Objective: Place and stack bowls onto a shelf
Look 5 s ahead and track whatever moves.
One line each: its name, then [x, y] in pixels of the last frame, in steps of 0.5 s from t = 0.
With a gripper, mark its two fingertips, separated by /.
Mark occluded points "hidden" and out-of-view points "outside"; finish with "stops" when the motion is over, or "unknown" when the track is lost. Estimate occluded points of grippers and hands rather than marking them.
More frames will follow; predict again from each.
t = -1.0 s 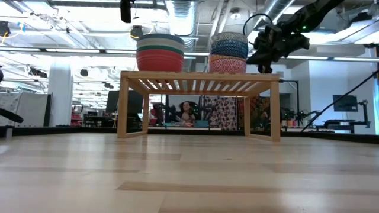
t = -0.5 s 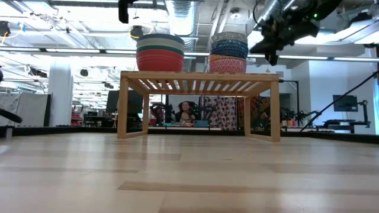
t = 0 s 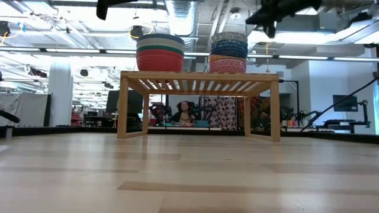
robot's left gripper: outside outside outside outside [133, 0]/[133, 0] outside [139, 1]/[139, 1] outside [92, 1]/[92, 1] [92, 30]/[92, 30] [95, 41]/[95, 41]
robot's right gripper: [246, 21]/[246, 21] [221, 18]/[221, 18] [207, 27]/[208, 27] [205, 24]/[205, 25] [237, 21]/[238, 22] [252, 12]/[252, 12] [255, 4]/[255, 4] [259, 6]/[259, 7] [259, 7]/[259, 8] [260, 3]/[260, 4] [276, 14]/[276, 14]

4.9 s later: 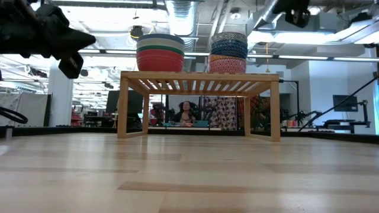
robot's left gripper: [94, 38]/[94, 38] [95, 50]/[95, 50] [94, 54]/[94, 54] stops
robot's right gripper: [272, 10]/[272, 10] [291, 11]/[291, 12] [312, 27]/[312, 27] [310, 33]/[310, 33] [314, 43]/[312, 44] [317, 40]/[315, 42] stops

